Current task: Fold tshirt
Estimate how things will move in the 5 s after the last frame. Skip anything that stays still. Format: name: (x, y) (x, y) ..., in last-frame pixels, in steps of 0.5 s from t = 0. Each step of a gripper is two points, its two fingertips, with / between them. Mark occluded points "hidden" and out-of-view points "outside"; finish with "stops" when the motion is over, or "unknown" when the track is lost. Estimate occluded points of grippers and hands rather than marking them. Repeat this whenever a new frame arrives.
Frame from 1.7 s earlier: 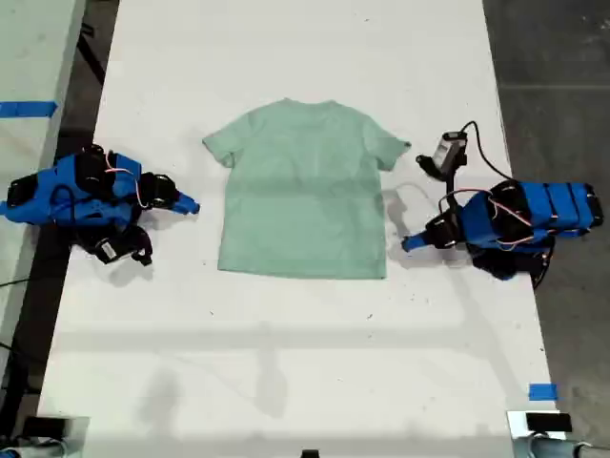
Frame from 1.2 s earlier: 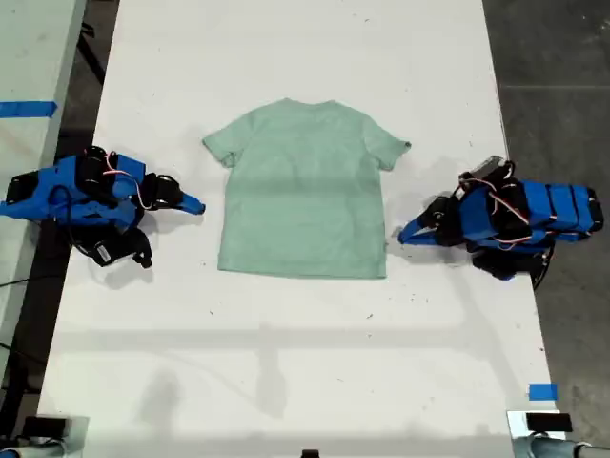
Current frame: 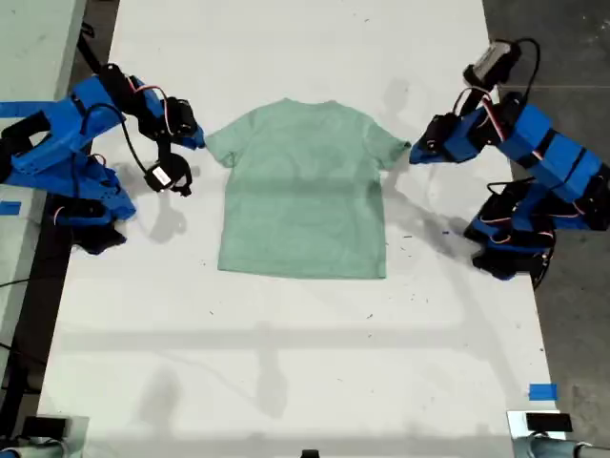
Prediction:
left gripper: (204, 144)/(200, 147) (195, 128)/(191, 132) (188, 116)/(185, 120) (191, 118)/(187, 121) (192, 122)/(188, 125) (195, 124)/(190, 127) (196, 126)/(191, 128) (224, 122)/(201, 126) (258, 117)/(213, 122) (249, 131)/(224, 137) (230, 131)/(225, 134)
right gripper: (410, 158)/(413, 162) (398, 133)/(419, 143) (387, 118)/(422, 132) (389, 139)/(413, 147) (405, 143)/(408, 146) (341, 148)/(346, 151) (302, 148)/(336, 154) (322, 148)/(364, 156) (355, 150)/(396, 158) (356, 156)/(398, 164) (362, 160)/(404, 169)

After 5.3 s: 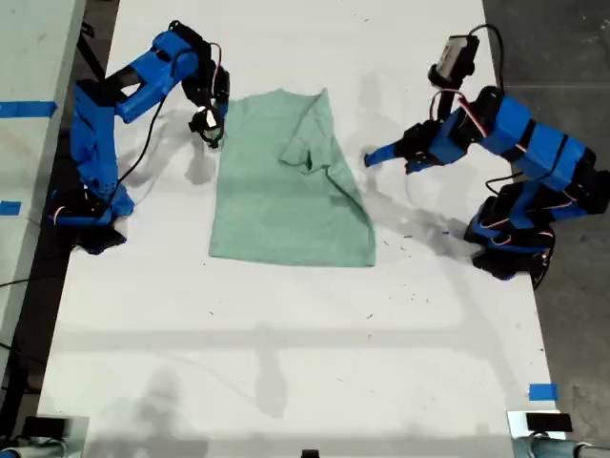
mint green t-shirt: (288, 181) (290, 183) (292, 185) (294, 187) (295, 187) (296, 186) stops
left gripper: (222, 126)/(218, 130) (221, 137)/(213, 139) (220, 148)/(208, 148) (219, 159)/(203, 156) (223, 171)/(200, 169) (227, 184)/(198, 182) (227, 187)/(198, 185) (226, 188)/(198, 185) (234, 194)/(205, 190) (244, 201)/(214, 197) (254, 208)/(223, 203)
right gripper: (365, 162)/(407, 171) (373, 169)/(407, 175) (382, 176)/(408, 180) (390, 183)/(408, 184) (379, 207)/(391, 208) (369, 231)/(374, 232) (354, 233)/(358, 234) (338, 230)/(342, 231) (330, 228)/(345, 229) (324, 226)/(353, 227) (318, 225)/(361, 226)

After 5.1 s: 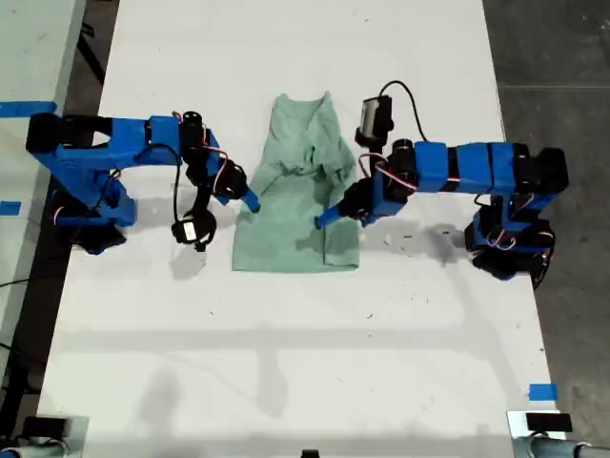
left gripper: (256, 210)/(225, 204) (241, 223)/(236, 224) (241, 211)/(237, 212) (282, 219)/(277, 220) (303, 225)/(273, 219) (257, 198)/(218, 191) (211, 208)/(176, 210) (226, 213)/(193, 214) (271, 230)/(235, 224) (276, 252)/(253, 248) (269, 258)/(265, 259)
right gripper: (316, 224)/(363, 225) (321, 232)/(369, 231) (321, 233)/(369, 233) (333, 229)/(378, 232) (337, 229)/(382, 232) (352, 225)/(395, 230) (379, 221)/(417, 227) (358, 227)/(397, 231) (304, 244)/(345, 241) (305, 264)/(332, 258) (322, 269)/(326, 270)

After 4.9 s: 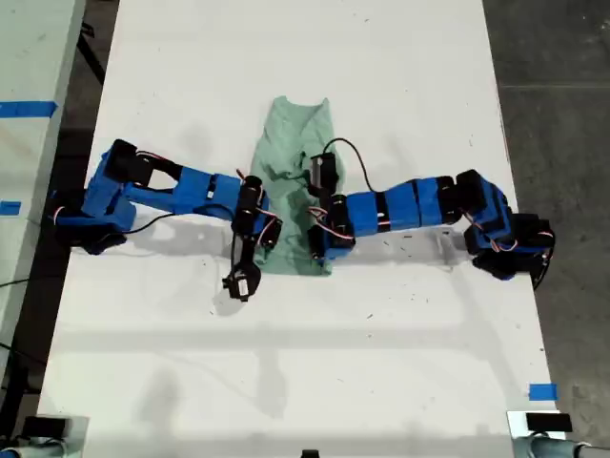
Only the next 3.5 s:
mint green t-shirt: (295, 189) (298, 233) (303, 228) (303, 193) (300, 177) (294, 176) stops
left gripper: (269, 250)/(264, 250) (272, 292)/(267, 294) (282, 259)/(277, 261) (288, 176)/(283, 177) (284, 149)/(262, 144) (237, 123)/(223, 122) (208, 198)/(200, 201) (197, 202)/(193, 206)
right gripper: (318, 260)/(323, 261) (335, 304)/(339, 305) (332, 267)/(337, 270) (339, 189)/(344, 192) (337, 169)/(349, 171) (353, 173)/(387, 173) (388, 226)/(408, 229) (392, 239)/(407, 242)

